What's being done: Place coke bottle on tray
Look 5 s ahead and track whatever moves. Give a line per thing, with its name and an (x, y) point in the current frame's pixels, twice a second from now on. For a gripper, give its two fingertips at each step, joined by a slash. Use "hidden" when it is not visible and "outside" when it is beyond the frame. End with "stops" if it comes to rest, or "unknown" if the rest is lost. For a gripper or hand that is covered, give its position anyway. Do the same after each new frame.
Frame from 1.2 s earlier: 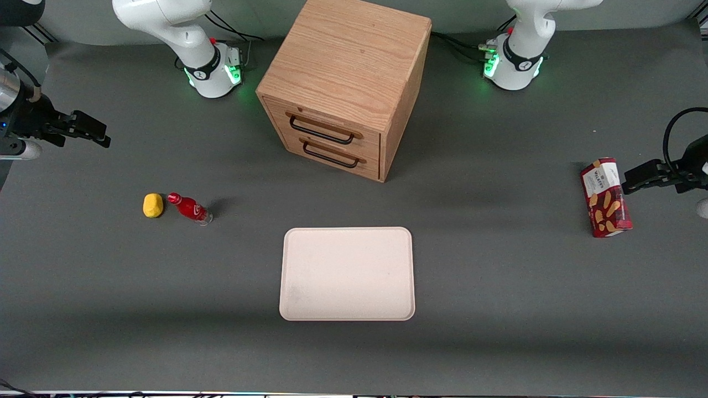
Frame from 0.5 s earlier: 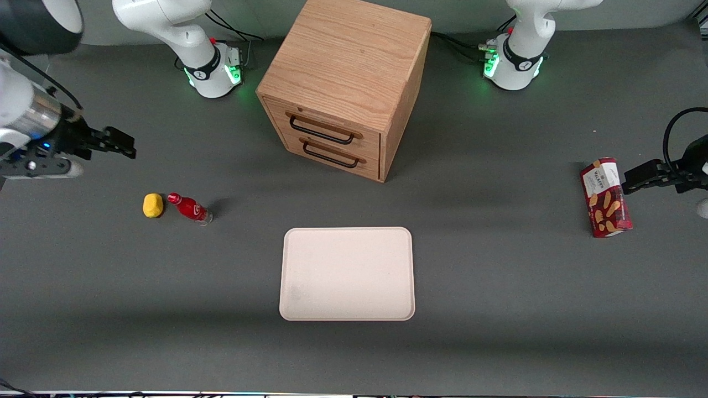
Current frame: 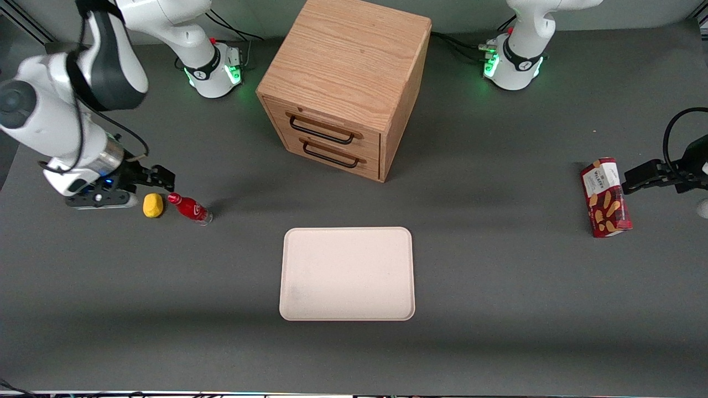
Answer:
red coke bottle: (190, 209) (190, 209) (190, 209) (190, 210) (190, 212) (178, 213) (151, 197) (177, 221) (221, 259) (262, 287) (281, 297)
gripper: (138, 191)/(173, 190) (163, 202)/(194, 200) (165, 203)/(195, 201) (170, 203)/(192, 202) (176, 204)/(187, 203) (161, 207)/(172, 206) (125, 189)/(139, 187) (136, 203)/(151, 200) (197, 253)/(212, 249) (245, 283)/(258, 280) (264, 295)/(276, 291)

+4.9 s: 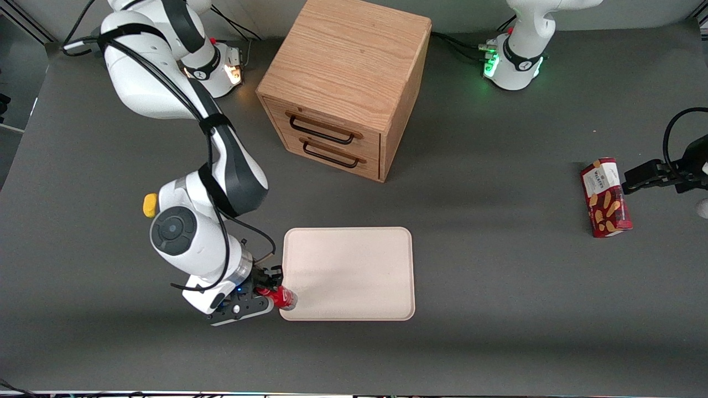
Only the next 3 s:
gripper: (262, 292)/(275, 289) (270, 294)/(283, 290) (273, 293)/(285, 290) (265, 299)/(293, 293) (262, 302)/(296, 294) (240, 295)/(277, 289) (165, 231)/(203, 232)

